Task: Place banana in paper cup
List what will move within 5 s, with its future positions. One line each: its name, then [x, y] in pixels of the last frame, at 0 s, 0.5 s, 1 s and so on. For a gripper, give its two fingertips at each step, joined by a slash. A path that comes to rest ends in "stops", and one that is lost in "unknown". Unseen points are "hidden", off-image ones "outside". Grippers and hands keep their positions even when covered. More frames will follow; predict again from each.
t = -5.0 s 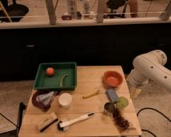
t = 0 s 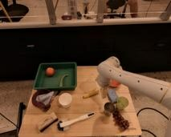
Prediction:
robot's right gripper: [103, 98]/[96, 83] [102, 99]/[96, 84] [102, 100]/[95, 85] [102, 100]/[96, 86] [102, 101]/[96, 86] [102, 101]/[96, 87] [103, 102]/[97, 87] [103, 101]/[97, 88] [102, 99]/[99, 91] [100, 92]/[99, 91] [100, 94]/[99, 91]

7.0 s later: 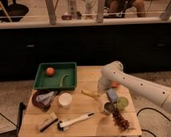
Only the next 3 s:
robot's right gripper: [100, 97]/[98, 91] [101, 101]/[95, 87] [100, 101]/[93, 86] [98, 102]/[90, 88] [95, 99]/[92, 93] [96, 96]/[95, 95] [95, 93]/[95, 92]

